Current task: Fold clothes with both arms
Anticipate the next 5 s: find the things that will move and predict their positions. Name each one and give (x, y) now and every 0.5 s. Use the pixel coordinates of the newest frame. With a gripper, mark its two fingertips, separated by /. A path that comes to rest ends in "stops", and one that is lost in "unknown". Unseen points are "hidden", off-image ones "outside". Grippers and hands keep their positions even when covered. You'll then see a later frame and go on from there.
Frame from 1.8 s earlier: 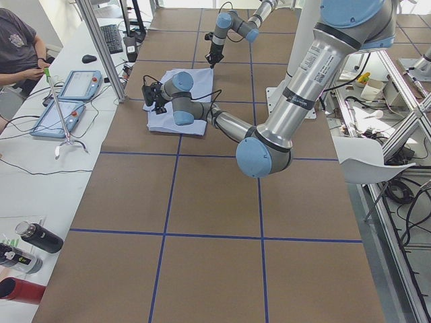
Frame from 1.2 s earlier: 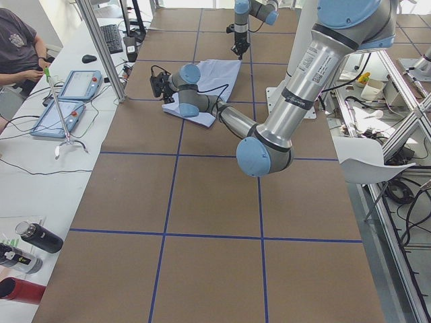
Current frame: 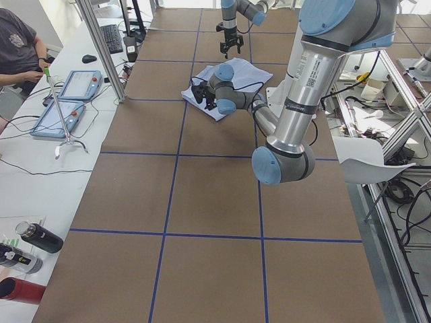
light blue shirt: (226, 87) (226, 87) (226, 87) (226, 87) (226, 87) (226, 87) (219, 89) (209, 94) (199, 98) (194, 100) (192, 101)
robot's left gripper: (206, 108)/(201, 97) (214, 117)/(210, 107) (219, 121)/(216, 111) (220, 122)/(217, 113) (219, 122)/(217, 116) (216, 119)/(216, 119) (195, 115)/(195, 115) (166, 111)/(166, 111) (151, 110)/(151, 110) (144, 108)/(144, 107) (136, 110)/(137, 103)
robot's right gripper: (227, 59)/(239, 54) (203, 53)/(213, 48) (196, 51)/(205, 46) (195, 52)/(204, 46) (195, 52)/(204, 46) (195, 52)/(204, 46) (195, 52)/(204, 47) (194, 52)/(204, 47) (194, 54)/(203, 48) (194, 56)/(203, 51) (198, 62)/(206, 57)

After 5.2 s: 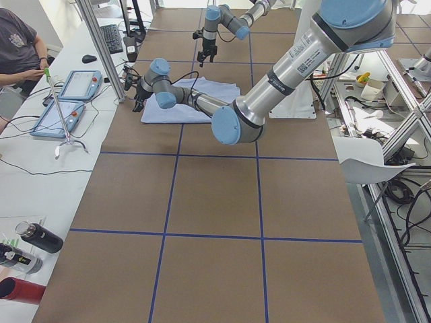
light blue shirt: (192, 101) (192, 101) (192, 101) (192, 101) (192, 101) (193, 101) (197, 100) (200, 99) (203, 98) stops
robot's left gripper: (134, 111)/(136, 101) (141, 116)/(142, 104) (142, 116)/(144, 104) (143, 115)/(145, 103) (144, 113)/(145, 101) (146, 112)/(147, 99) (165, 107)/(165, 94) (207, 102)/(204, 89) (241, 112)/(235, 101) (250, 116)/(245, 107) (254, 118)/(249, 110)
robot's right gripper: (201, 67)/(210, 63) (216, 82)/(227, 79) (225, 87)/(236, 85) (227, 88)/(238, 85) (229, 87)/(235, 86) (232, 86)/(232, 86) (234, 82)/(234, 82) (243, 79)/(243, 79) stops

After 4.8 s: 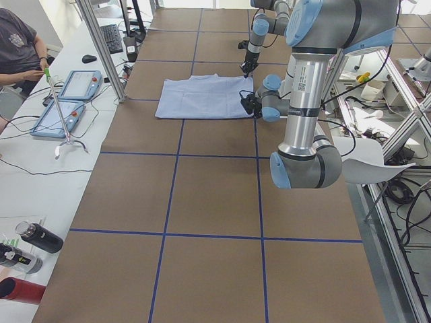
light blue shirt: (205, 98) (205, 97) (206, 96) (206, 96) (203, 96) (199, 97) (195, 97) (192, 97) stops
robot's left gripper: (253, 117)/(248, 109) (253, 116)/(250, 112) (252, 111)/(252, 111) (256, 93)/(256, 93) (235, 84)/(235, 83) (210, 88)/(210, 88) (188, 97)/(188, 97) (175, 106)/(175, 106) (170, 109)/(170, 109) (164, 115)/(161, 105) (166, 116)/(165, 106)
robot's right gripper: (246, 78)/(246, 78) (246, 77)/(246, 77) (246, 77)/(246, 77) (247, 66)/(247, 66) (225, 58)/(225, 58) (201, 58)/(201, 58) (184, 68)/(184, 68) (175, 74)/(175, 74) (171, 78)/(172, 78) (162, 77)/(172, 74) (160, 71)/(171, 66)

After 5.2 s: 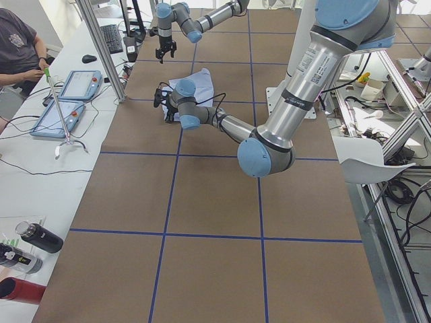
robot's left gripper: (167, 120)/(169, 109) (160, 132)/(167, 121) (148, 148)/(161, 134) (141, 170)/(158, 156) (142, 184)/(158, 168) (153, 205)/(167, 184) (155, 206)/(169, 185) (150, 198)/(165, 179) (152, 193)/(168, 174) (152, 188)/(168, 170) (152, 186)/(168, 168)
robot's right gripper: (162, 65)/(172, 59) (167, 43)/(175, 37) (177, 19)/(181, 13) (186, 4)/outside outside outside (202, 6)/(202, 0) (202, 7)/(202, 1) stops

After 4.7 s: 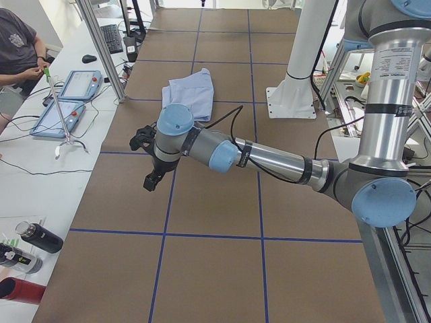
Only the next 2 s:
robot's left gripper: (152, 188)/(168, 170) (151, 183)/(168, 165) (152, 173)/(169, 157) stops

